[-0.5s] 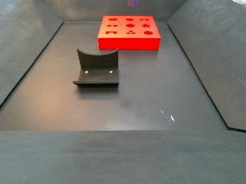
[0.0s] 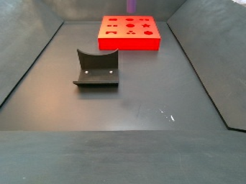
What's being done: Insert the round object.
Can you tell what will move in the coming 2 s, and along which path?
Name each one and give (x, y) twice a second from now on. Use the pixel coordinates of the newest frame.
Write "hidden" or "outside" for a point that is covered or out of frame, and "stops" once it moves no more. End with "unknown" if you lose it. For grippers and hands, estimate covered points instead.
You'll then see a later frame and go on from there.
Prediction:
purple round peg: (131, 6) (129, 10) (130, 12) (132, 13) (134, 13)

